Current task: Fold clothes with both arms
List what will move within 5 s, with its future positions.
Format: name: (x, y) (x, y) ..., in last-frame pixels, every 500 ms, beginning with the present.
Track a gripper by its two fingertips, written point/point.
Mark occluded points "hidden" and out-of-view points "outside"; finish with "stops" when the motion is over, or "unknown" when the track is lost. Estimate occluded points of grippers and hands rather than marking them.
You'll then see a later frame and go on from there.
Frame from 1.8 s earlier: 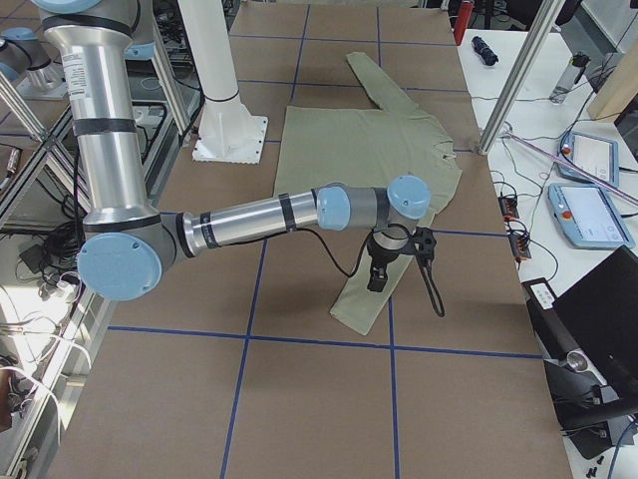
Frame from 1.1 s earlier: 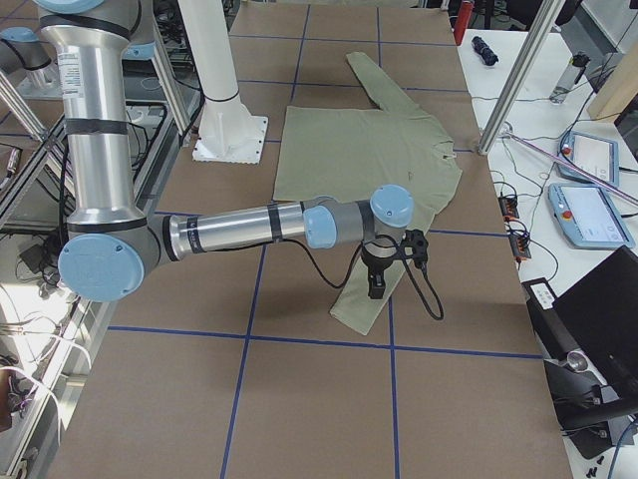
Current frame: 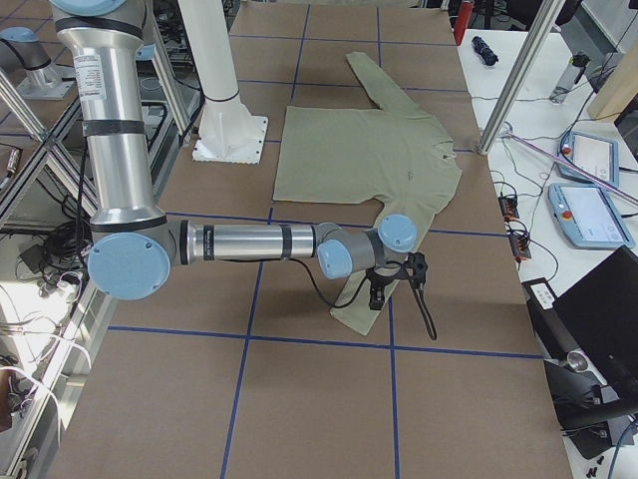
olive green long-sleeve shirt: (373, 168) (373, 168) (373, 168) (373, 168) (373, 167) (372, 165) (372, 162) (371, 158) (370, 153) stops
robot's left gripper: outside/(362, 0) outside outside outside outside outside outside outside outside outside (365, 11)/(362, 16)
robot's right gripper: (373, 276)/(373, 305) (368, 302)/(361, 328) (364, 316)/(357, 339) (364, 318)/(358, 337) (361, 327)/(360, 331) (367, 315)/(366, 316) (379, 242)/(379, 243) (389, 151)/(389, 152) (393, 116)/(393, 116) (385, 100)/(382, 107) (392, 75)/(384, 94)

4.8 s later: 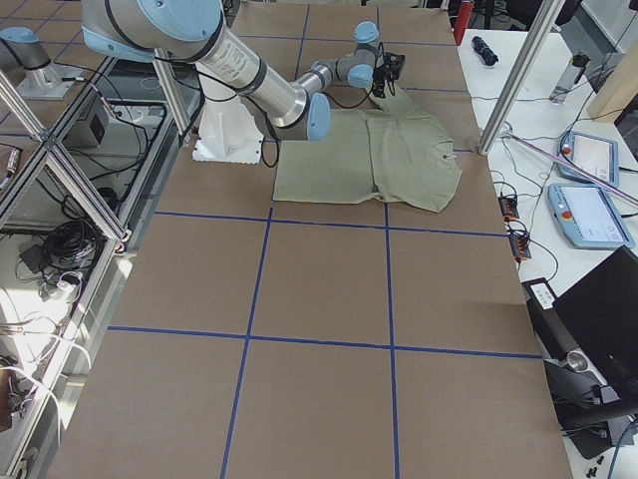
robot's left gripper: (365, 5)/(362, 9) (368, 26)/(366, 32) (363, 44)/(361, 50) (359, 52)/(357, 57) (357, 54)/(356, 59) (359, 56)/(358, 58) (361, 55)/(361, 55) (367, 64)/(367, 65) (375, 113)/(375, 113) (374, 155)/(374, 155) (362, 136)/(368, 136)
robot's right gripper: (390, 80)/(383, 96) (390, 88)/(381, 108) (384, 116)/(375, 139) (383, 122)/(375, 145) (383, 123)/(375, 146) (382, 125)/(374, 148) (382, 130)/(373, 153) (390, 150)/(380, 173) (392, 191)/(387, 217) (393, 205)/(388, 231) (387, 199)/(382, 225)

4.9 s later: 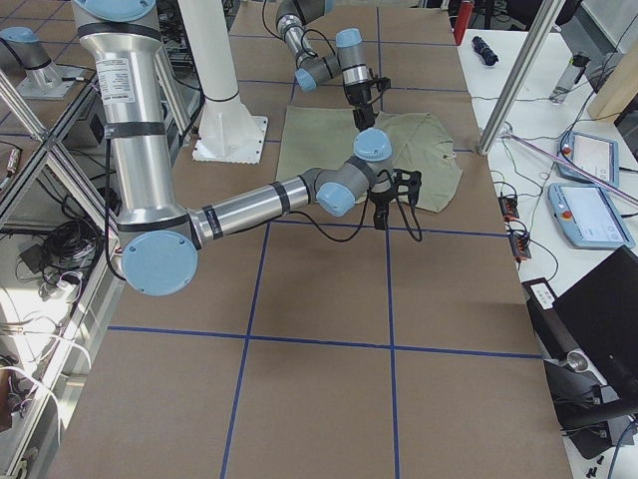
robot's left gripper: (365, 141)/(370, 141) (336, 101)/(341, 99) (330, 95)/(335, 95) (327, 95)/(331, 96) (326, 95)/(330, 96) (326, 95)/(330, 96) (325, 95)/(330, 96) (325, 95)/(330, 96) (317, 99)/(323, 103) (294, 106)/(300, 113) (291, 106)/(296, 113)
robot's right gripper: (389, 200)/(384, 226) (354, 178)/(345, 202) (303, 170)/(291, 190) (280, 179)/(266, 196) (279, 188)/(266, 203) (278, 191)/(267, 203) (279, 191)/(269, 203) (276, 197)/(275, 198) (279, 193)/(279, 194) (282, 188)/(281, 188) (281, 188)/(281, 188)

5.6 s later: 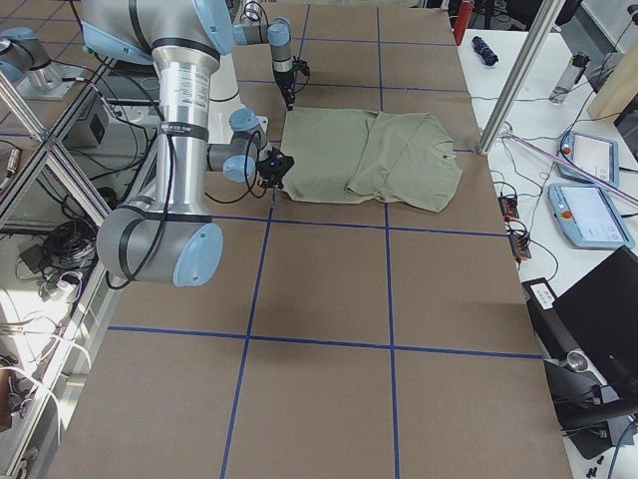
olive green long-sleeve shirt: (367, 158) (360, 153) (355, 149) (368, 151) (380, 154) (384, 153) (388, 153) stops
robot's left gripper: (288, 109)/(291, 112) (283, 101)/(283, 101) (269, 88)/(269, 88) (301, 81)/(301, 81) (359, 83)/(359, 83) (390, 90)/(390, 91) (401, 100)/(401, 100) (402, 100)/(407, 102) stops
robot's right gripper: (282, 188)/(281, 188) (280, 179)/(279, 179) (267, 168)/(266, 168) (301, 165)/(300, 166) (365, 163)/(364, 163) (409, 172)/(409, 173) (425, 182)/(425, 183) (430, 182)/(428, 186) (403, 175)/(394, 191) (370, 182)/(356, 199) (361, 188)/(347, 203)

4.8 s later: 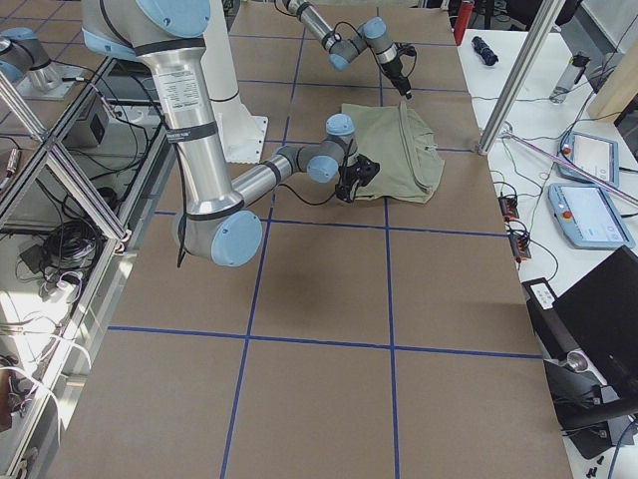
olive green long-sleeve shirt: (392, 153) (392, 153) (392, 153) (381, 158) (360, 168) (337, 171) (314, 174) (313, 174) (313, 174) (329, 168) (351, 159)
robot's left gripper: (403, 96)/(408, 99) (401, 91)/(406, 93) (387, 83)/(392, 84) (369, 81)/(375, 82) (355, 82)/(361, 82) (342, 91)/(348, 93) (326, 103)/(332, 106) (330, 113)/(336, 116) (335, 119)/(340, 123) (340, 119)/(340, 119) (375, 108)/(376, 108)
robot's right gripper: (363, 185)/(348, 202) (358, 193)/(350, 202) (354, 194)/(354, 194) (340, 187)/(340, 187) (294, 180)/(294, 180) (251, 165)/(250, 165) (243, 160)/(237, 166) (299, 161)/(284, 178) (325, 165)/(311, 184) (330, 164)/(316, 183) (333, 163)/(319, 182)

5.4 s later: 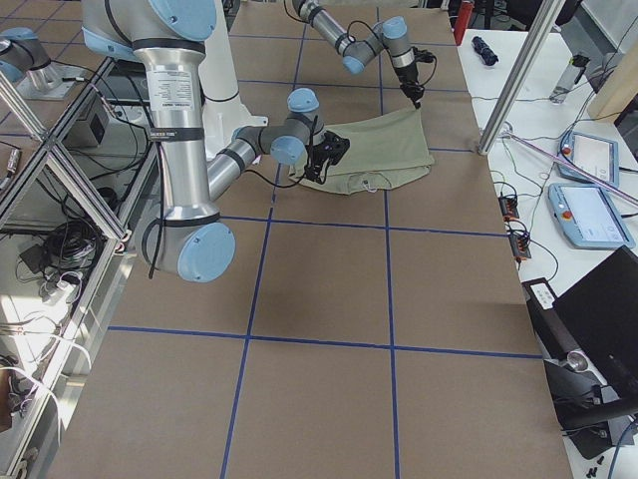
robot's left gripper: (415, 108)/(416, 109) (436, 107)/(437, 107) (404, 92)/(411, 92) (395, 87)/(402, 87) (393, 87)/(400, 88) stops
robot's right gripper: (334, 163)/(320, 182) (335, 158)/(322, 177) (339, 153)/(327, 171) (327, 149)/(326, 166) (318, 154)/(324, 169) (315, 164)/(323, 177) (318, 181)/(329, 194) (328, 168)/(338, 180) (342, 156)/(350, 167) (346, 160)/(351, 167) (350, 164)/(351, 165)

